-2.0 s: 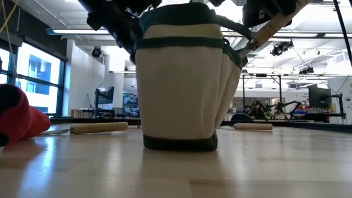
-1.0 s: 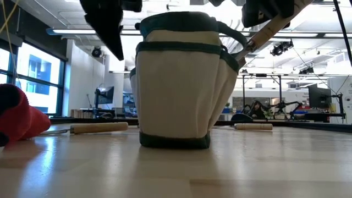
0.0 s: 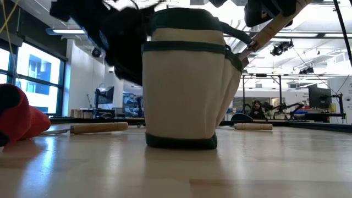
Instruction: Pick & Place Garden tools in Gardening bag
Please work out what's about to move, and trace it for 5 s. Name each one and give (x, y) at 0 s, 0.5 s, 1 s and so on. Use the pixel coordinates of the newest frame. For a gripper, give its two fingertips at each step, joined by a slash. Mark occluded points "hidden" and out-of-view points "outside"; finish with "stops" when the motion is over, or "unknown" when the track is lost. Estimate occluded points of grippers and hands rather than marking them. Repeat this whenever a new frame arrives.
beige canvas gardening bag with green trim: (188, 79) (194, 77) (200, 75) (210, 72) (232, 71) (242, 71) (237, 71) (228, 71) (222, 70) stops
wooden-handled garden trowel: (255, 43) (257, 43) (259, 44) (269, 38) (297, 39) (304, 35) (294, 36) (283, 38) (274, 43) (280, 45) (286, 48)
robot's left gripper: (157, 90)/(160, 86) (195, 79)/(199, 74) (194, 80)/(198, 75) (198, 75)/(204, 67) (200, 80)/(205, 72) (202, 89)/(207, 81) (202, 88)/(207, 81) (202, 89)/(206, 81) (200, 91)/(204, 84) (200, 91)/(204, 84) (191, 96)/(194, 92)
robot's right gripper: (285, 38)/(283, 43) (302, 27)/(300, 33) (290, 35)/(288, 41) (309, 18)/(307, 26) (340, 16)/(337, 24) outside/(348, 12) (324, 11)/(322, 21) (297, 4)/(296, 17) outside/(276, 13) outside/(273, 11) outside/(275, 9)

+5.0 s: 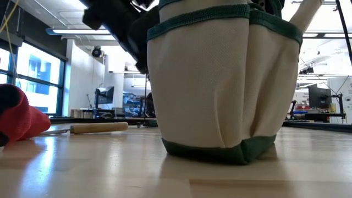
red and black gardening gloves: (15, 115) (15, 115) (15, 115) (15, 115) (16, 117) (21, 123) (28, 125) (45, 100) (85, 7) hidden hidden
robot's left gripper: (191, 96)/(194, 92) (164, 72)/(166, 71) (104, 50)/(97, 39) (33, 36)/outside (24, 92)/outside (57, 114)/(25, 125) (56, 115)/(24, 126) (48, 129)/(47, 129) outside outside outside
robot's right gripper: outside/(275, 9) outside outside outside outside outside outside outside outside outside outside

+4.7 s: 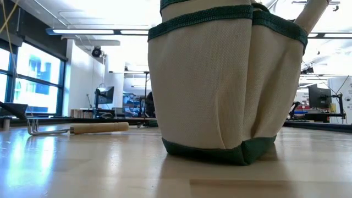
beige canvas gardening bag with green trim: (225, 73) (225, 73) (223, 73) (211, 76) (197, 80) (194, 80) (189, 81) (185, 81) stops
wooden-handled garden trowel: (289, 50) (289, 50) (286, 50) (265, 51) (237, 53) (231, 53) (222, 53) (212, 52) (209, 51) stops
red and black gardening gloves: hidden hidden hidden (231, 4) (216, 15) (205, 12) (204, 18) hidden hidden hidden hidden
robot's left gripper: outside outside outside (209, 23)/(210, 22) (189, 27)/(189, 27) (189, 29)/(190, 27) (181, 38)/(182, 35) (175, 48)/(178, 40) (172, 20)/(178, 2) outside (138, 8)/outside

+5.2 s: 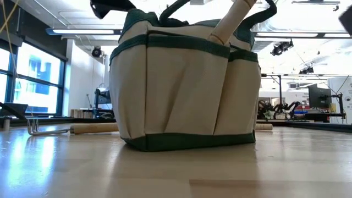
dark pruning shears with wrist strap: hidden hidden (347, 144) (343, 133) (334, 81) (325, 29) (296, 27) (268, 30) (251, 31) (246, 39) (240, 54)
robot's left gripper: (134, 8)/outside (122, 19)/(117, 0) (120, 22)/(115, 4) (82, 41)/(74, 22) (72, 44)/(57, 22) (67, 59)/(48, 41) (75, 54)/(55, 35) (88, 47)/(68, 28) (95, 39)/(71, 20) (94, 39)/(71, 21) (92, 39)/(67, 20)
robot's right gripper: outside outside outside outside (344, 113)/(341, 113) (307, 17)/(304, 20) outside outside outside (236, 17)/(234, 20) (224, 51)/(222, 53)

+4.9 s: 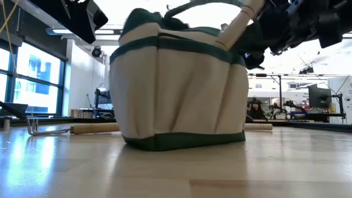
wooden-handled garden trowel: (213, 57) (211, 56) (206, 53) (205, 52) (203, 52) stops
dark pruning shears with wrist strap: (241, 54) (238, 56) (238, 63) (238, 68) (238, 72) (238, 77) stops
robot's left gripper: (92, 39)/(68, 20) (92, 39)/(67, 20) (92, 38)/(68, 18) (92, 38)/(68, 18) (91, 39)/(66, 19) (91, 39)/(66, 19) (91, 39)/(66, 19) (90, 40)/(66, 21) (74, 58)/(58, 42) (87, 80)/(86, 78) (97, 96)/(91, 97)
robot's right gripper: (224, 51)/(222, 53) (225, 39)/(223, 41) (228, 51)/(226, 53) (223, 66)/(220, 69) (229, 64)/(225, 68) (227, 63)/(220, 73) (232, 37)/(218, 53) (240, 7)/(224, 25) outside outside outside

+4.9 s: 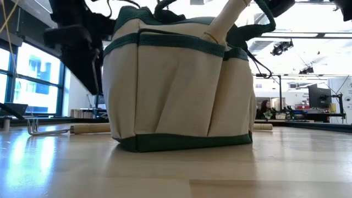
wooden-handled garden trowel: (201, 52) (201, 52) (201, 52) (201, 52) (201, 52) (201, 52) (201, 52) (201, 52) (201, 52) (199, 50) (193, 47)
dark pruning shears with wrist strap: (238, 78) (238, 78) (238, 78) (238, 78) (238, 78) (238, 78) (238, 78) (238, 78) (238, 78) (241, 77) (251, 76)
robot's left gripper: (100, 91)/(96, 92) (91, 100)/(84, 100) (99, 100)/(95, 101) (119, 92)/(115, 99) (155, 87)/(159, 87) (162, 105)/(166, 108) (161, 105)/(165, 108) (159, 114)/(163, 118) (161, 123)/(164, 126) (156, 122)/(157, 123) (146, 71)/(147, 72)
robot's right gripper: outside (274, 1)/(255, 24) (259, 39)/(250, 55) (254, 32)/(246, 49) (251, 37)/(244, 55) (245, 43)/(238, 61) (243, 28)/(236, 49) (235, 22)/(229, 43) (230, 39)/(226, 58) (232, 30)/(225, 51) outside/(249, 22)

